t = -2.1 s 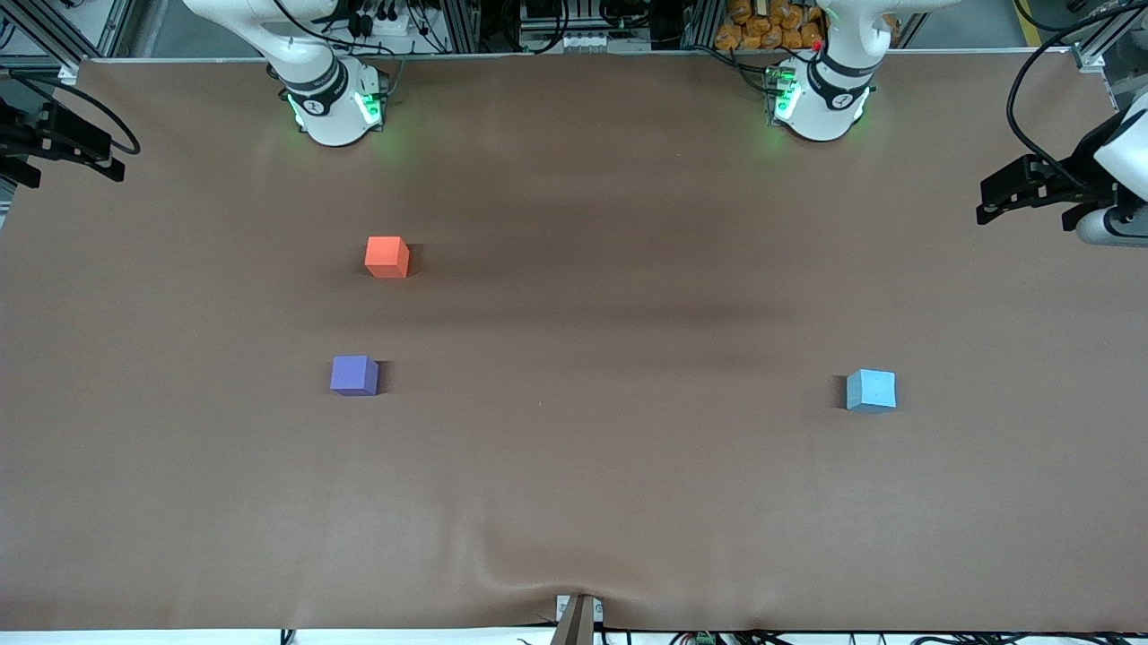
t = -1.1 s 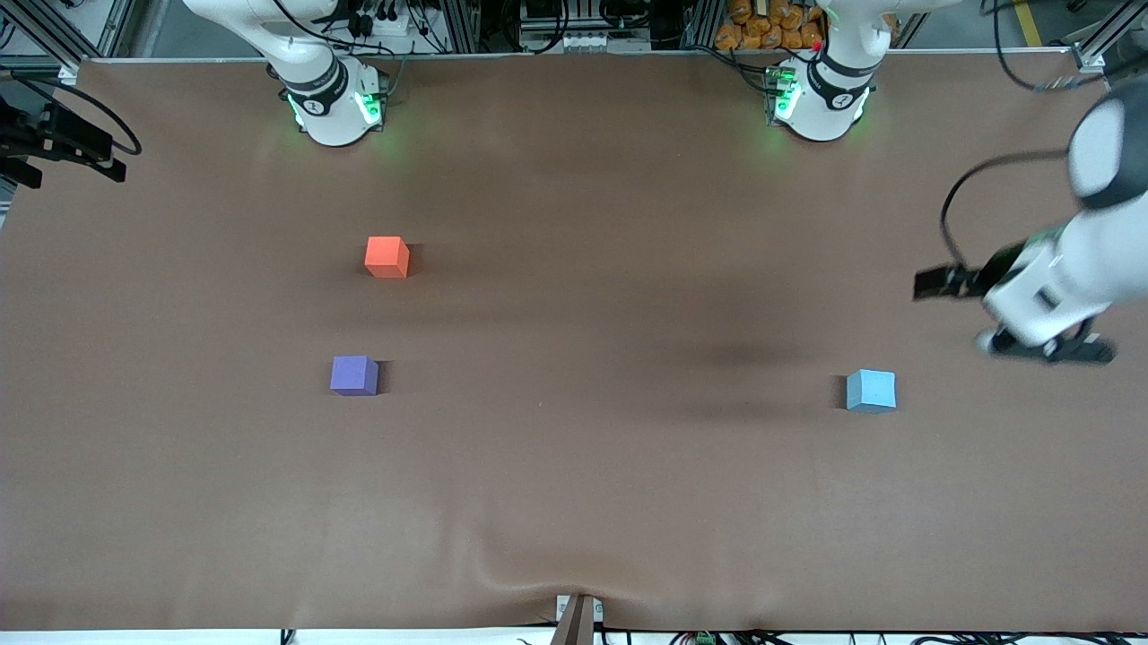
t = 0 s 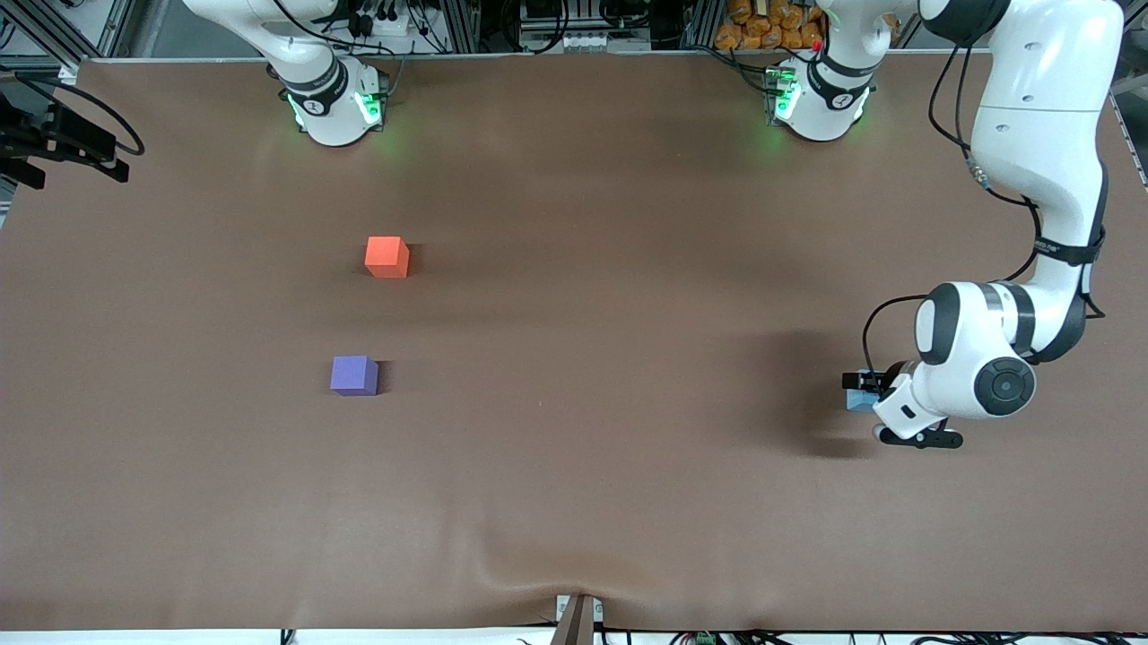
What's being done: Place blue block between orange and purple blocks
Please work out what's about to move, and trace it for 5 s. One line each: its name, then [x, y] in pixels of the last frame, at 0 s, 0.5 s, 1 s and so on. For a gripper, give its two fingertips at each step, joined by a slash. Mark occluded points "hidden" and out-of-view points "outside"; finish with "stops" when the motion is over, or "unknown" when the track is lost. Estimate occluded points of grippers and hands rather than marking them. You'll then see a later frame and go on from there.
light blue block: [872, 391] [877, 407] [845, 405] hidden hidden hidden hidden [542, 283] stops
robot's left gripper: [851, 382]/[899, 385] [866, 409]/[895, 410] [829, 405]/[860, 406] [694, 365]/[725, 363] [564, 301]/[593, 300] [528, 280]/[554, 279] [500, 282]/[548, 282] [574, 294]/[634, 283] [727, 309]/[791, 288] [813, 299]/[878, 276] [929, 246]/[998, 234]
robot's right gripper: [46, 181]/[124, 175] [47, 181]/[125, 175] [48, 181]/[125, 175] [48, 181]/[126, 175] [51, 182]/[128, 176] [61, 194]/[136, 187] [131, 245]/[198, 236] [263, 253]/[317, 244] [431, 239]/[488, 240] [519, 261]/[568, 266] [516, 264]/[562, 269]

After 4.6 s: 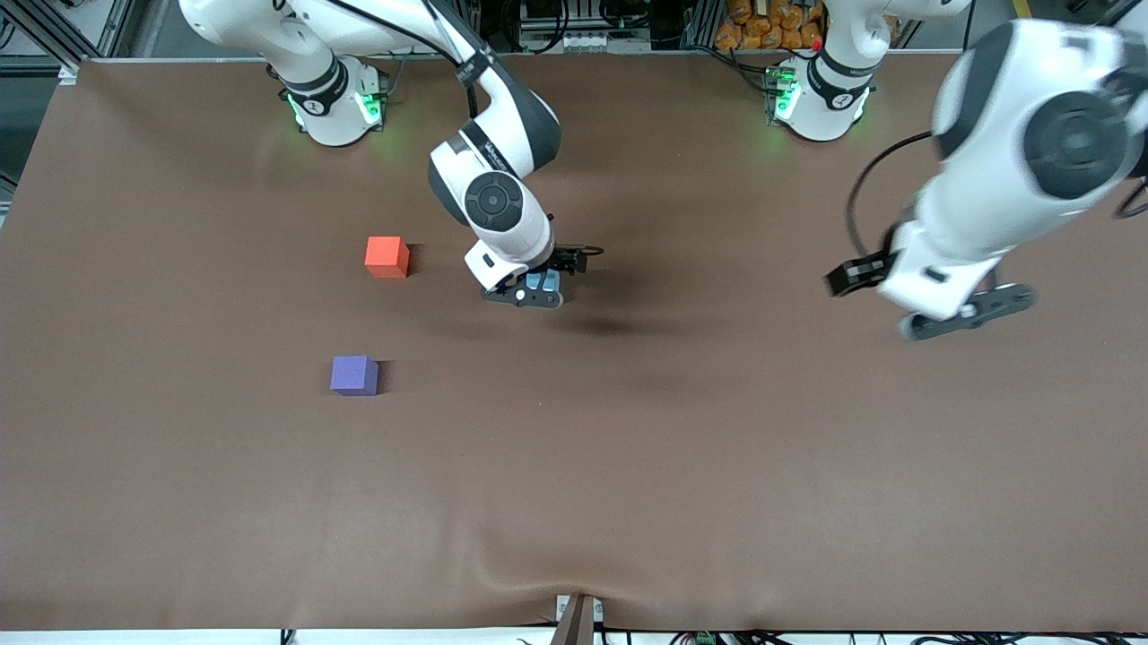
light blue block: [542, 283] [542, 284] [540, 286] [517, 288] [399, 288] [373, 305] stops
robot's left gripper: [844, 288]/[909, 268] [934, 230]/[1006, 224] [951, 213]/[1028, 216] [963, 206]/[1043, 216] [950, 199]/[1030, 208] [949, 212]/[1026, 216] [959, 214]/[1036, 216] [952, 213]/[1028, 216] stops
robot's right gripper: [522, 265]/[570, 270] [514, 265]/[560, 270] [520, 275]/[564, 280] [511, 275]/[538, 277] [376, 279]/[404, 281] [355, 301]/[380, 302] [347, 304]/[372, 305] [355, 311]/[379, 312] [357, 311]/[381, 312] [310, 294]/[361, 296] [239, 300]/[301, 301]

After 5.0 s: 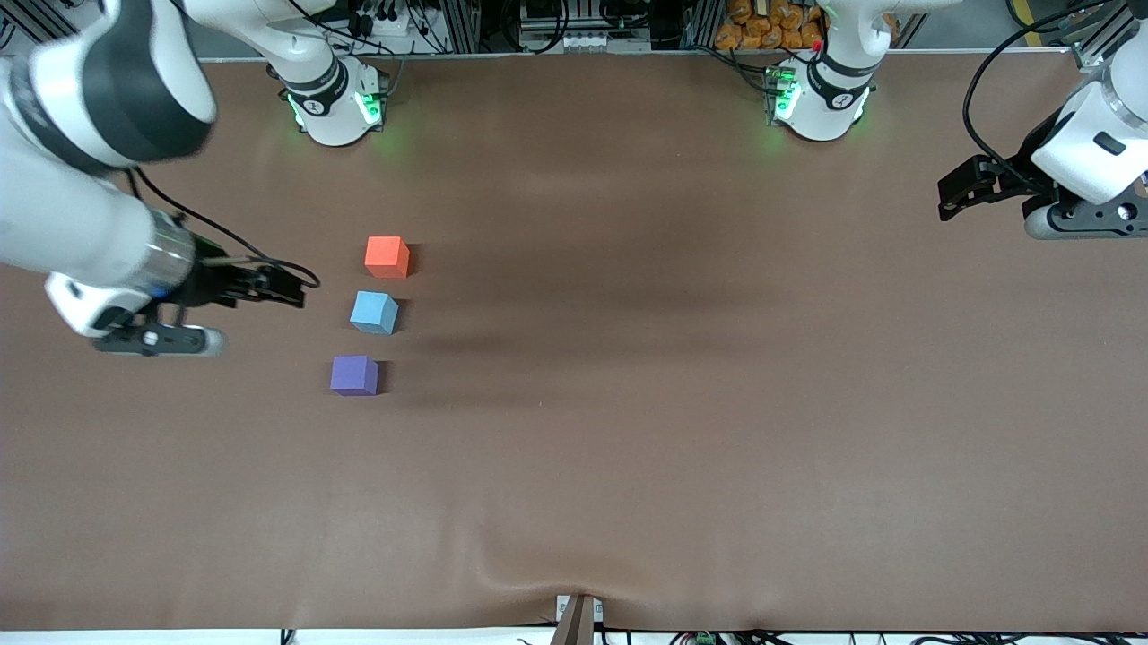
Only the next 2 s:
robot's right gripper: [239, 300]/[301, 301] [186, 247]/[253, 244] [122, 212]/[198, 208] [128, 207]/[203, 198] [116, 211]/[191, 198]

